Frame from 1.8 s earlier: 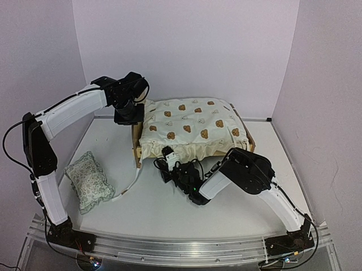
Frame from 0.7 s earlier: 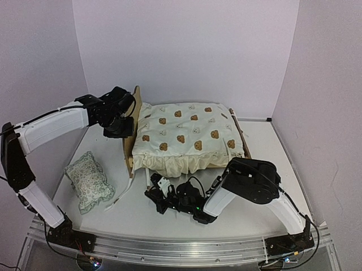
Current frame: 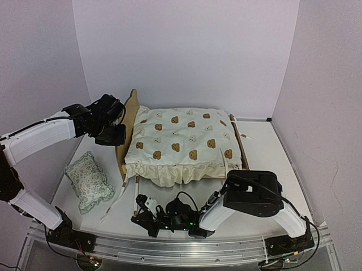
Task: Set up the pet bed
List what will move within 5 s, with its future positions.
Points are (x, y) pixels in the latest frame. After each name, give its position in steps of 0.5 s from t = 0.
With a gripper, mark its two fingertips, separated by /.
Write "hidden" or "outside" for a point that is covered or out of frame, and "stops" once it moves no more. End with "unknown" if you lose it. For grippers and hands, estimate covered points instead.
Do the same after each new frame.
wooden pet bed frame: (178, 143) (186, 140) stops
bear-print mattress with ties: (182, 146) (189, 142) stops
robot's left gripper: (120, 139)/(121, 140) (130, 135)/(131, 135) (129, 139)/(133, 140) (113, 145)/(132, 145) (105, 173)/(123, 174) (109, 192)/(126, 194) (107, 202)/(122, 204) (105, 209)/(119, 211) (115, 210)/(118, 210) (123, 209)/(123, 209) (125, 209)/(133, 210)
robot's right gripper: (132, 220)/(133, 220) (133, 221)/(133, 221) (133, 230)/(136, 225) (147, 240)/(151, 233) (159, 230)/(166, 222) (170, 224)/(180, 214) (173, 225)/(183, 215) (175, 226)/(184, 217) (175, 226)/(184, 217) (180, 225)/(190, 216) (183, 224)/(193, 215)

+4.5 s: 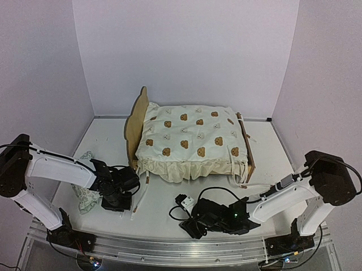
robot's left gripper: (123, 209)/(123, 209) (125, 209)/(133, 210) (131, 206)/(140, 208) (136, 209)/(136, 209) (120, 196)/(120, 196) (111, 196)/(111, 196) (108, 196)/(108, 196) (122, 199)/(122, 199) (133, 205)/(133, 205) (130, 202)/(138, 204) (128, 183)/(137, 184)
robot's right gripper: (180, 225)/(190, 216) (183, 224)/(193, 215) (183, 224)/(193, 215) (184, 224)/(194, 214) (164, 227)/(173, 218) (128, 222)/(139, 214) (123, 215)/(130, 209) (136, 212)/(136, 212) (160, 209)/(161, 209) (163, 208)/(163, 208) (159, 207)/(159, 207)

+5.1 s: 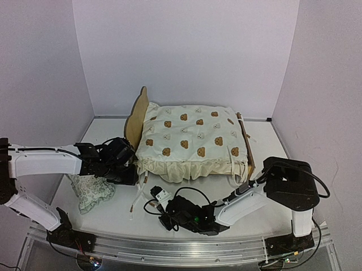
robot's left gripper: (129, 178)/(137, 179) (135, 176)/(142, 177) (138, 179)/(144, 179) (143, 178)/(143, 178) (141, 179)/(141, 179) (139, 178)/(139, 178) (137, 178)/(137, 178) (136, 180)/(136, 180) (136, 181)/(136, 181) (136, 182)/(137, 182) (131, 185)/(139, 184)
robot's right gripper: (159, 207)/(159, 207) (158, 208)/(159, 207) (158, 209)/(158, 208) (158, 208)/(158, 208) (152, 185)/(152, 185) (148, 180)/(149, 180) (151, 176)/(152, 176) (146, 176)/(146, 175) (143, 177)/(144, 176) (142, 184)/(142, 184) (139, 185)/(139, 185)

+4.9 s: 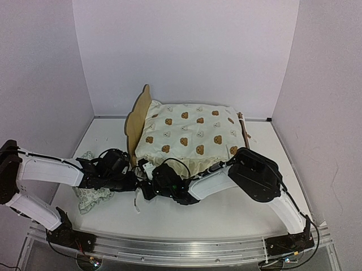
robot's left gripper: (132, 184)/(139, 183) (124, 183)/(133, 182) (116, 181)/(127, 179) (115, 174)/(124, 171) (121, 179)/(129, 176) (124, 181)/(130, 179) (129, 179)/(129, 179) (122, 176)/(122, 176) stops
robot's right gripper: (139, 185)/(140, 184) (134, 182)/(134, 182) (131, 181)/(132, 181) (132, 183)/(132, 183) (132, 185)/(133, 185) (132, 184)/(132, 184) (132, 183)/(132, 183) (139, 197)/(144, 191) (116, 207)/(124, 197) (119, 202)/(129, 195) (116, 202)/(128, 195)

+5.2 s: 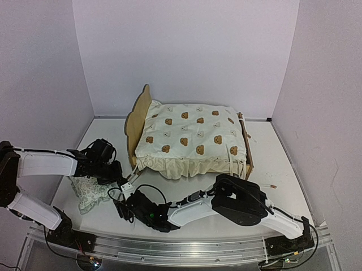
wooden pet bed frame: (187, 138) (187, 138) (187, 138) (187, 138) (187, 138) (187, 138) (187, 138) (187, 138) (187, 138) (182, 140) (167, 144)
bear-print mattress with ties: (191, 140) (191, 140) (191, 140) (191, 140) (191, 140) (191, 140) (191, 140) (191, 140) (191, 140) (186, 142) (171, 146)
robot's left gripper: (120, 176)/(120, 176) (118, 174)/(118, 174) (118, 174)/(118, 174) (116, 172)/(116, 172) (117, 156)/(117, 156) (107, 153)/(107, 153) (91, 146)/(104, 140) (112, 124)/(129, 121) (128, 123)/(135, 122) (126, 125)/(128, 124) (106, 133)/(108, 133)
robot's right gripper: (115, 201)/(128, 194) (115, 196)/(124, 192) (126, 195)/(126, 195) (147, 196)/(147, 196) (178, 179)/(178, 179) (181, 177)/(181, 177) (186, 181)/(200, 173) (241, 141)/(258, 141) (249, 154)/(262, 155) (247, 160)/(249, 161) (231, 167)/(233, 166)

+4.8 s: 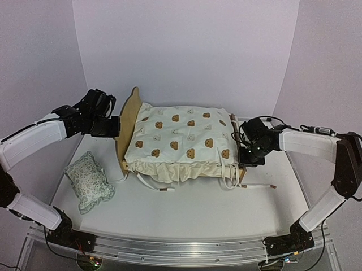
wooden pet bed frame: (178, 142) (156, 147) (153, 148) stops
bear-print mattress with ties: (181, 143) (160, 148) stops
robot's left gripper: (116, 129)/(118, 129) (94, 137)/(96, 137) (90, 136)/(99, 136) (91, 102)/(107, 100) (164, 115)/(178, 121) (206, 150)/(215, 157) (206, 163)/(212, 167) (206, 165)/(206, 165) (204, 148)/(213, 153) (201, 164)/(211, 170) (205, 163)/(205, 163)
robot's right gripper: (240, 164)/(242, 164) (220, 167)/(222, 167) (213, 170)/(225, 168) (228, 176)/(243, 172) (229, 184)/(240, 179) (233, 188)/(243, 185) (234, 188)/(244, 185) (228, 198)/(239, 192) (226, 200)/(237, 192) (226, 195)/(238, 186) (225, 198)/(236, 190)

